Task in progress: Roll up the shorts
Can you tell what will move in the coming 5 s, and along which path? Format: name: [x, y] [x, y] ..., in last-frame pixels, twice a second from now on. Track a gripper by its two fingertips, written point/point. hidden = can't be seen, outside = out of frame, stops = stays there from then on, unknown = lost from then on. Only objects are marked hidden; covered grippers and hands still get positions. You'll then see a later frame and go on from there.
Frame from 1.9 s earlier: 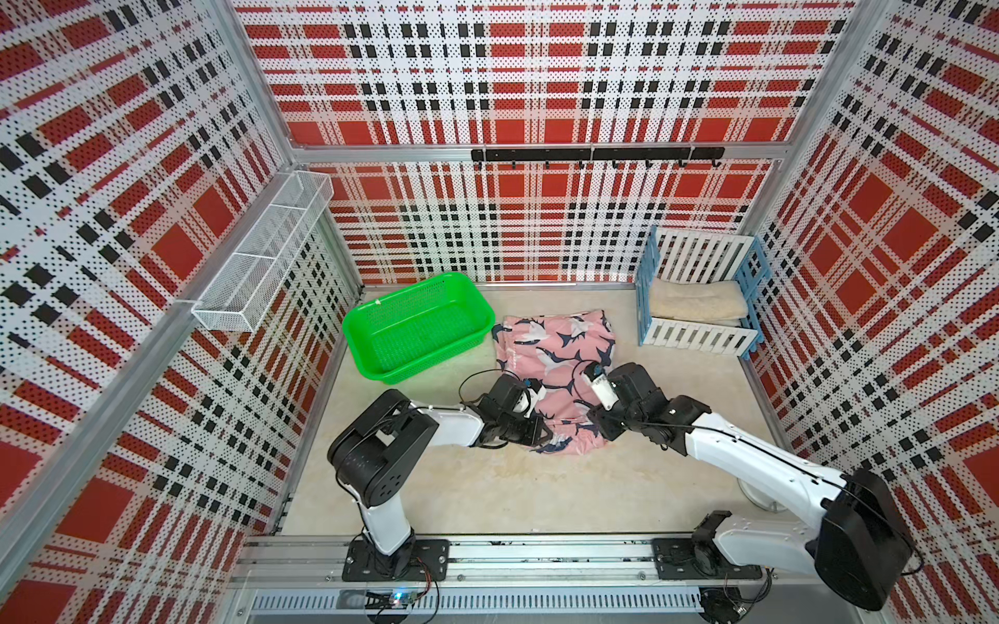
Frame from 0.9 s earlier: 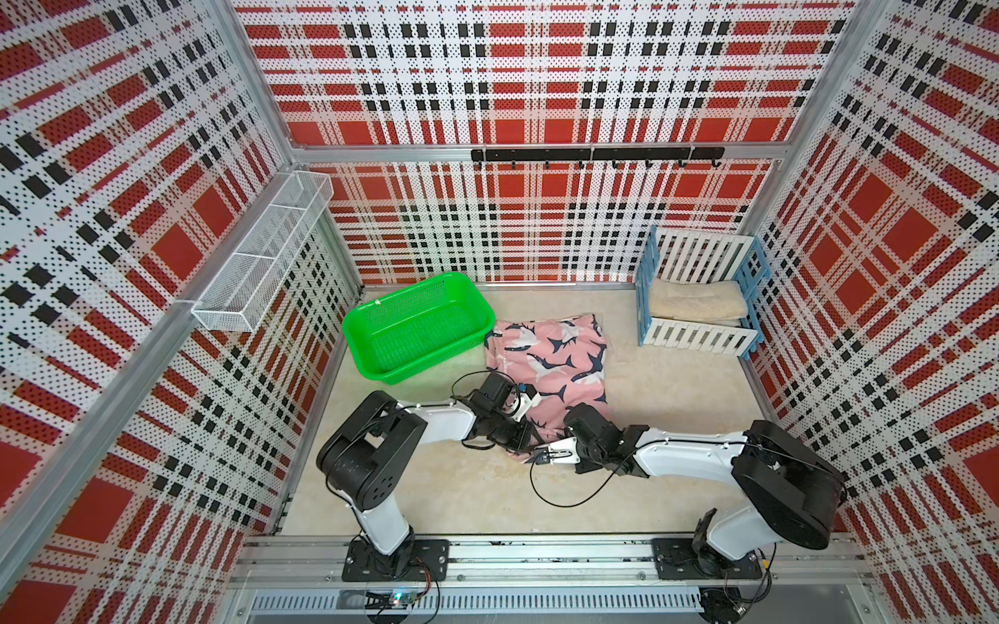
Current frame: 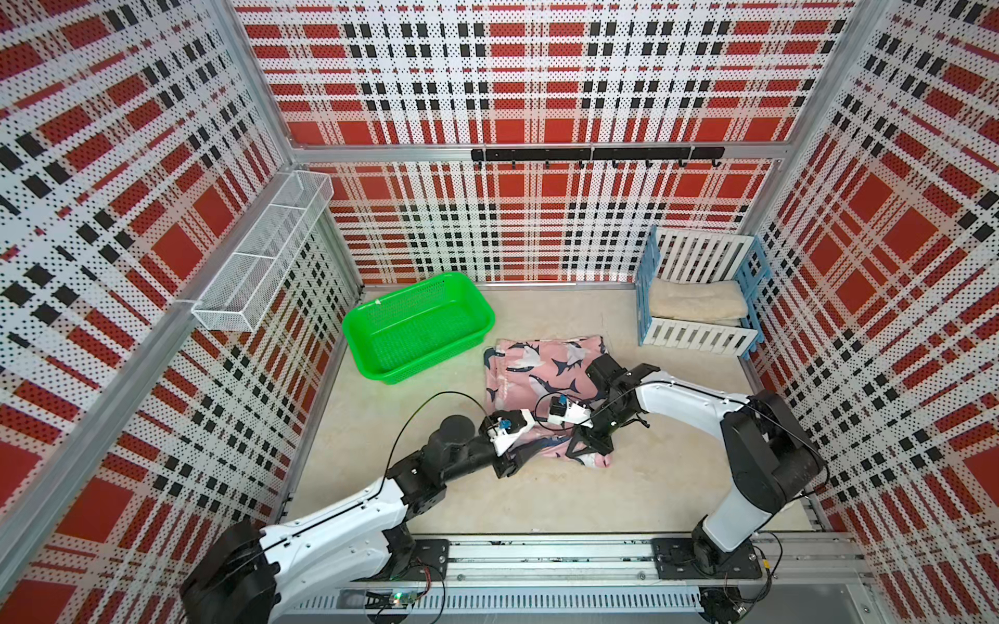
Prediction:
pink shark-print shorts: [546, 396] [548, 398] [548, 401] [548, 399] [547, 394] [543, 392] [536, 389] [548, 413] [551, 418] stops
robot's left gripper: [530, 418]/[543, 445] [543, 438]/[548, 474] [556, 450]/[556, 451] [557, 469]/[557, 470] [555, 453]/[555, 454] [553, 453]/[554, 453] [553, 453]/[554, 454] [537, 414]/[546, 444] [555, 440]/[556, 482] [558, 466]/[558, 490] [557, 466]/[557, 469]
robot's right gripper: [568, 455]/[568, 453] [574, 458]/[574, 455] [579, 454]/[579, 448] [603, 419]/[613, 391] [579, 466]/[576, 435] [574, 470]/[568, 441] [570, 446]/[568, 431] [576, 468]/[575, 465] [589, 479]/[588, 476] [589, 477]/[589, 474] [605, 449]/[605, 429]

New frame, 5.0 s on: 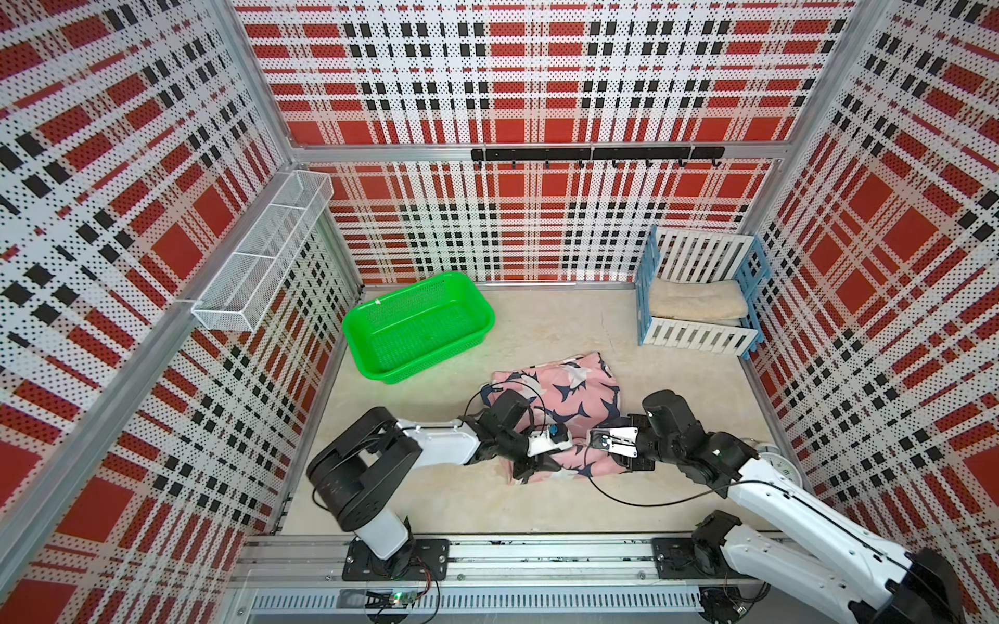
pink shark-print shorts: [556, 417] [559, 421] [548, 430] [548, 435] [545, 439] [547, 437] [554, 420] [560, 411] [562, 393] [566, 378] [559, 384]
robot's left gripper: [558, 465]/[558, 468] [549, 468]/[549, 470] [545, 480]/[535, 492] [553, 447]/[532, 478] [588, 385]/[584, 428] [503, 355]/[535, 380] [541, 412]/[555, 455] [541, 425]/[544, 469] [546, 408]/[547, 425] [552, 393]/[552, 395] [542, 406]/[542, 408]
robot's right gripper: [606, 448]/[607, 427] [605, 492]/[595, 456] [584, 472]/[583, 470] [590, 479]/[589, 477] [597, 481]/[597, 478] [598, 476]/[598, 473] [591, 455]/[591, 453] [598, 449]/[598, 447] [589, 423]/[589, 421] [598, 411]/[604, 384] [573, 428]/[572, 399]

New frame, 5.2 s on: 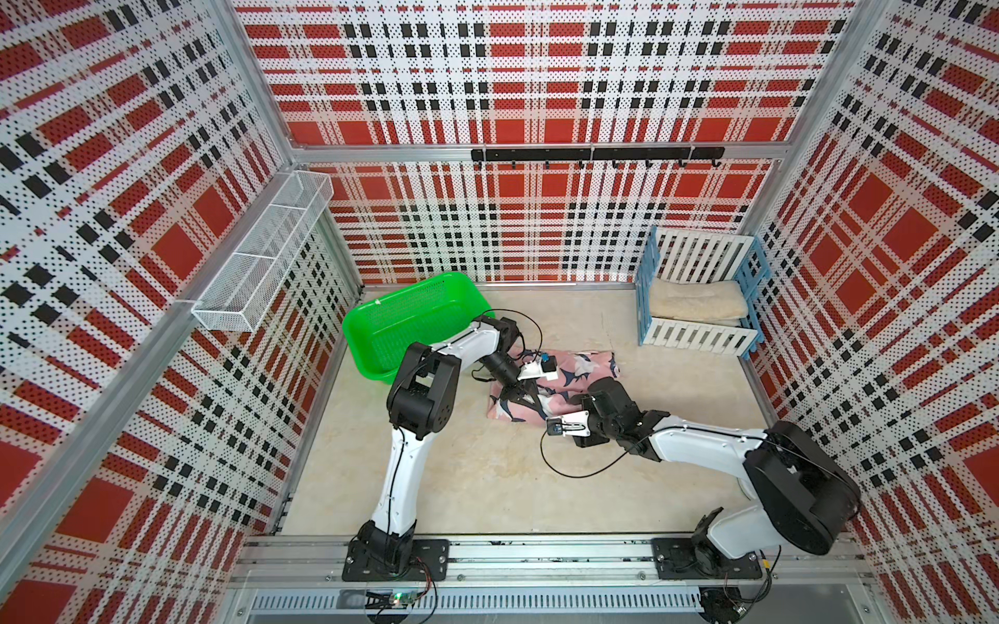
pink shark-print shorts: [556, 387] [551, 382] [563, 395] [568, 399] [562, 398] [561, 406] [557, 406] [556, 416] stops
robot's left gripper: [541, 409]/[541, 410] [534, 386]/[533, 412] [541, 394]/[543, 423] [546, 398]/[546, 399] [546, 407]/[546, 408] [546, 414]/[546, 415] [541, 410]/[541, 425] [522, 381]/[528, 415] [543, 411]/[542, 447] [543, 407]/[540, 435] [539, 414]/[539, 416]
robot's right gripper: [571, 429]/[569, 401] [574, 403]/[574, 401] [577, 416]/[576, 414] [592, 419]/[593, 400] [579, 434]/[579, 404] [575, 445]/[574, 411] [578, 429]/[578, 426] [583, 432]/[583, 429] [576, 436]/[575, 434] [573, 433]/[573, 432] [573, 430]/[571, 427]

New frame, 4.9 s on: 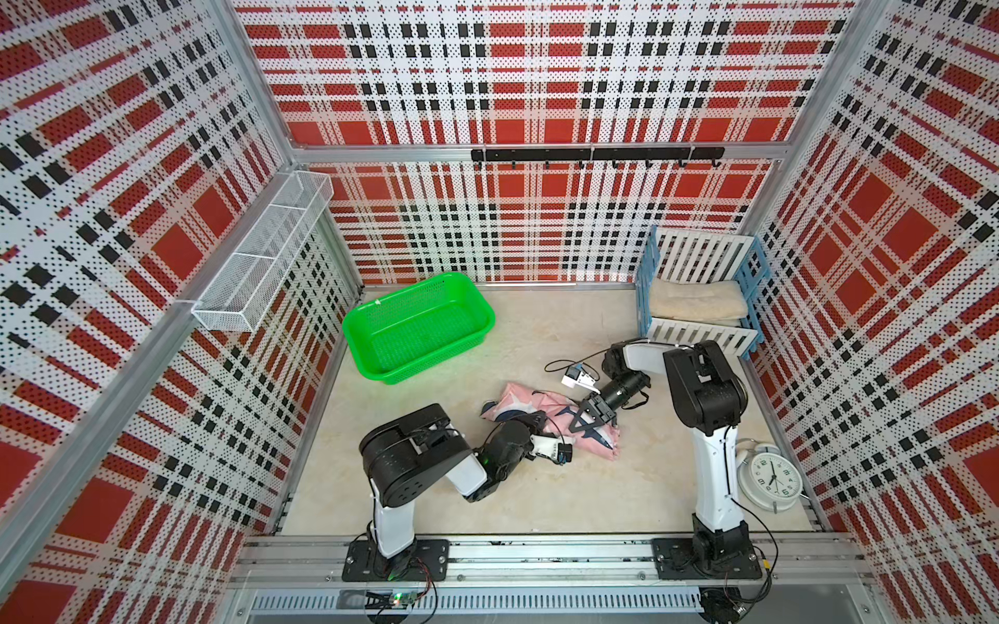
pink shark-print shorts: [554, 418] [560, 412] [539, 361] [460, 299] [413, 297] [442, 332] stops
robot's left gripper: [541, 413]/[541, 415] [543, 403]/[542, 405] [520, 350]/[521, 353] [435, 295]/[436, 297] [398, 297]/[400, 299] [431, 329]/[432, 331] [434, 340]/[435, 342] [424, 317]/[437, 335] [400, 301]/[435, 322] [374, 381]/[416, 373] [379, 371]/[420, 363]
robot's right gripper: [572, 430]/[571, 429] [594, 381]/[601, 361] [616, 346]/[642, 325] [620, 359]/[647, 339] [618, 364]/[644, 343] [614, 372]/[639, 351] [613, 374]/[637, 353] [614, 373]/[638, 352] [622, 374]/[652, 357] [651, 385]/[689, 379] [651, 368]/[692, 364]

